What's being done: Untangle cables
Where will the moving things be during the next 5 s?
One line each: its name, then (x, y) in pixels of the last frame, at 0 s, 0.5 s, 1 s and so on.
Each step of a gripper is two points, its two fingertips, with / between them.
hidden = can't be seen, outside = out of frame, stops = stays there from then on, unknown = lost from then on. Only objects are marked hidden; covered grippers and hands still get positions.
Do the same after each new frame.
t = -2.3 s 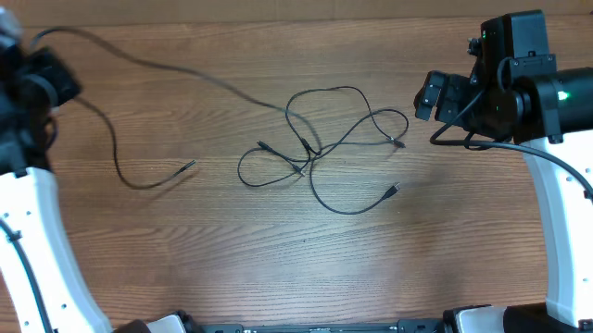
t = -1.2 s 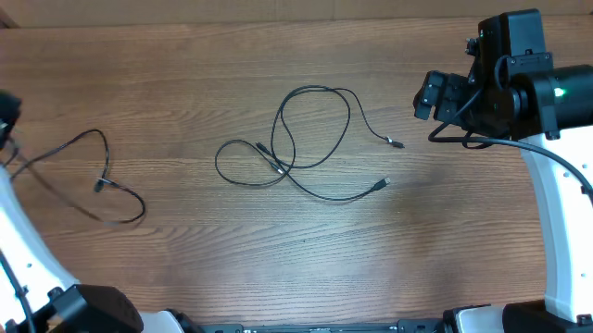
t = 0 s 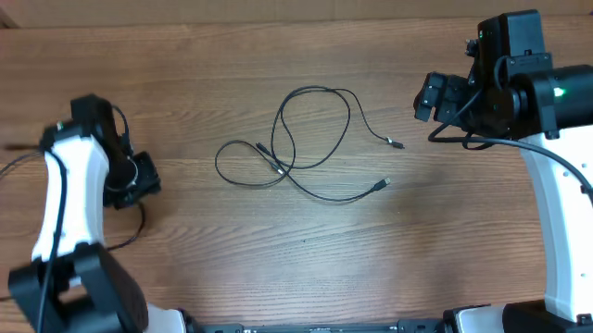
black cable with silver plugs: (69, 203) (62, 210) (60, 211) (60, 209) (68, 173) (78, 178) stops
robot's left gripper: (140, 199)/(157, 191) (140, 216)/(165, 204) (139, 220)/(157, 211) (159, 205)/(159, 205) (116, 85)/(118, 84) (150, 115)/(180, 105) (259, 139)/(298, 141) (270, 166)/(307, 164) (275, 159)/(308, 156) (287, 172)/(310, 168) (295, 170)/(304, 168)

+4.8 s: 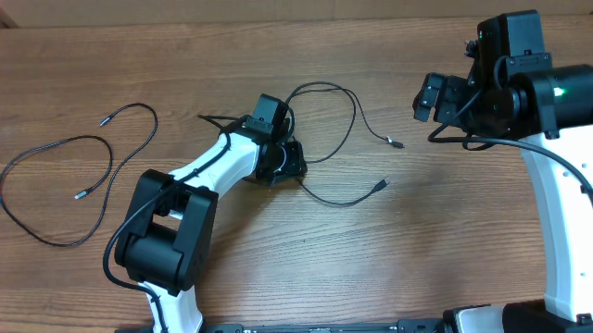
black cable with black plugs: (320, 145) (321, 141) (322, 133) (187, 89) (190, 113) (184, 133) (175, 152) (170, 163) stops
thin black cable with white tag: (298, 136) (300, 136) (301, 136) (277, 133) (266, 131) (264, 130) (264, 130) (264, 130) (264, 130) (267, 133) (299, 132)
robot's left gripper: (291, 172)/(306, 170) (299, 165)/(302, 165) (291, 142)/(292, 142) (90, 89)/(90, 89) (101, 90)/(101, 90) (119, 106)/(119, 106) (99, 120)/(129, 104) (201, 146)/(223, 137) (263, 159)/(288, 162) (261, 162)/(280, 166) (347, 113)/(347, 113)

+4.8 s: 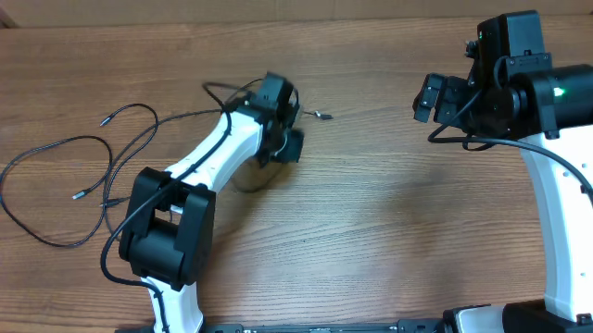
black cable with black plugs: (170, 163) (173, 163) (173, 163) (173, 163) (173, 163) (173, 163) (173, 163) (173, 163) (173, 163) (173, 163) (142, 169)
thin black cable with white tag: (269, 134) (345, 128) stops
robot's left gripper: (293, 153)/(293, 153) (317, 124)/(336, 130) (266, 132)/(290, 137) (251, 146)/(276, 149) (253, 155)/(274, 155) (252, 158)/(274, 158) (252, 158)/(274, 158) (253, 158)/(273, 158) (253, 158)/(271, 158) (259, 157)/(264, 157) (211, 143)/(212, 143)

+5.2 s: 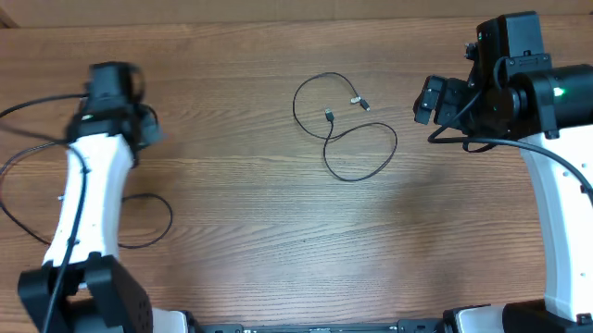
thin black cable with white tag: (346, 128) (346, 128) (346, 128) (346, 129) (246, 143) (120, 161) (161, 144) (163, 146) (164, 148) (160, 152) (147, 153)
robot's left gripper: (130, 138)/(135, 136) (188, 125)/(229, 114) (309, 145)/(344, 140) (342, 151)/(342, 151) (206, 124)/(206, 124) outside (88, 92)/(97, 86) (129, 117)/(170, 102) (188, 144)/(214, 142) (180, 157)/(196, 157) (176, 162)/(176, 162)
robot's right gripper: (420, 109)/(472, 123) (420, 109)/(472, 122) (419, 109)/(472, 122) (488, 105)/(536, 139) (473, 158)/(513, 188) (467, 161)/(507, 191) (467, 162)/(507, 192) (458, 157)/(496, 186) (455, 158)/(493, 187) stops

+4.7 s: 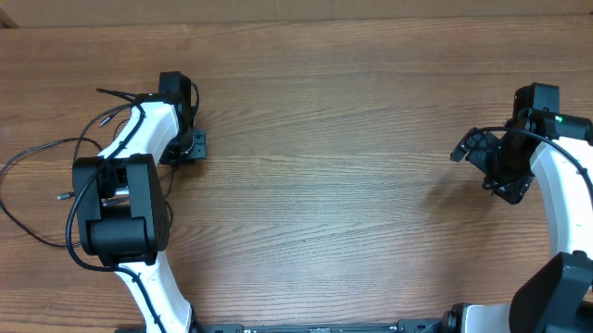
thin black cable with white tag: (157, 154) (141, 153) (109, 151) (127, 161) (134, 166) stops
robot's left gripper: (184, 161)/(187, 161) (150, 141)/(150, 141) (87, 135)/(87, 135) (55, 154)/(74, 146) (57, 151)/(99, 130) (152, 111)/(188, 99) (186, 158)/(224, 150) (199, 186)/(239, 185) (200, 199)/(249, 203) (169, 196)/(223, 198) (165, 199)/(220, 199)
robot's right gripper: (454, 160)/(493, 188) (454, 160)/(493, 189) (454, 161)/(493, 189) (454, 161)/(493, 190) (454, 161)/(493, 190) (454, 161)/(493, 190) (432, 163)/(473, 186) (407, 174)/(451, 190) (408, 185)/(452, 201) (434, 187)/(481, 198) (435, 188)/(482, 199)

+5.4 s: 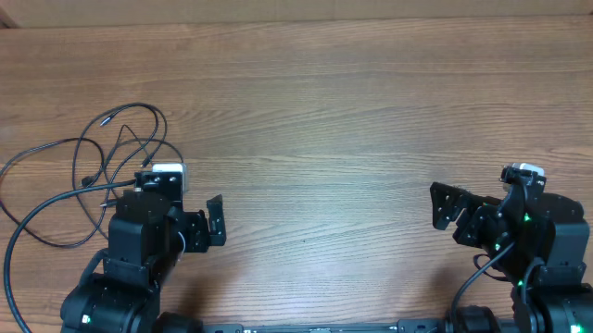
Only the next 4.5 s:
robot's left gripper: (165, 199)/(220, 199) (165, 200)/(219, 199) (164, 200)/(219, 199) (164, 200)/(219, 199) (164, 200)/(219, 199) (164, 200)/(219, 199) (168, 201)/(218, 198) (158, 187)/(207, 186) (174, 194)/(222, 198) (174, 194)/(222, 198)
robot's right gripper: (436, 188)/(483, 199) (450, 173)/(498, 174) (441, 180)/(491, 173) (424, 187)/(471, 184) stops

